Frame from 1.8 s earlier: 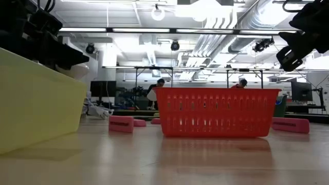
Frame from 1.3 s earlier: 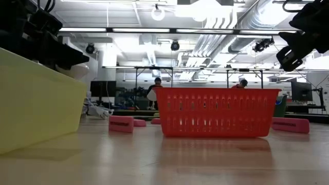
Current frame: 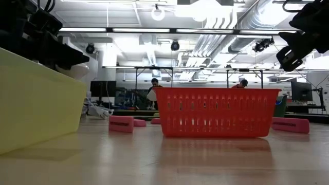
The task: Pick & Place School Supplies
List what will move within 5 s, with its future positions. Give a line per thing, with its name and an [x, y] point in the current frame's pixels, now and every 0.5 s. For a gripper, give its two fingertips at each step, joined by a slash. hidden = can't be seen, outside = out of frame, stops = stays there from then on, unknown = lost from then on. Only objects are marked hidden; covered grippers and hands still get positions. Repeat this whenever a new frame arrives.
robot's right gripper: [289, 28]/[280, 37] [287, 25]/[279, 33] [281, 5]/[273, 14] [283, 7]/[273, 15] outside outside outside outside outside outside outside

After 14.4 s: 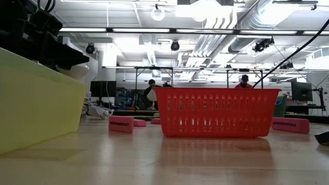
yellow and green crayon box: [324, 138] hidden hidden hidden hidden [305, 23] [252, 28] [198, 20] [143, 12] [125, 7] [119, 7]
robot's left gripper: [87, 63]/[81, 59] [87, 63]/[81, 59] [87, 63]/[81, 59] [87, 63]/[81, 59] [87, 63]/[81, 59] [87, 63]/[81, 59] [88, 58]/[83, 53] [84, 49]/[77, 38] [82, 18]/[69, 5] outside outside

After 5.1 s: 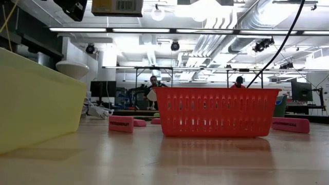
yellow and green crayon box: [118, 7] [108, 4] [101, 3] [101, 2] [100, 2] [100, 2] [99, 2] [99, 2] [83, 4] [59, 12] [35, 22]
robot's left gripper: outside outside outside outside outside outside outside outside outside outside [18, 14]/[13, 9]

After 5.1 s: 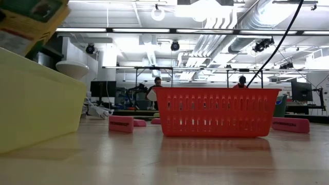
yellow and green crayon box: [30, 25] [28, 41] [26, 58] [10, 64] hidden hidden hidden hidden hidden hidden hidden
robot's left gripper: [8, 15]/[2, 10] outside outside outside outside outside outside outside outside outside [75, 47]/[72, 36]
robot's right gripper: outside outside outside outside outside outside outside outside outside outside [183, 20]/[185, 23]

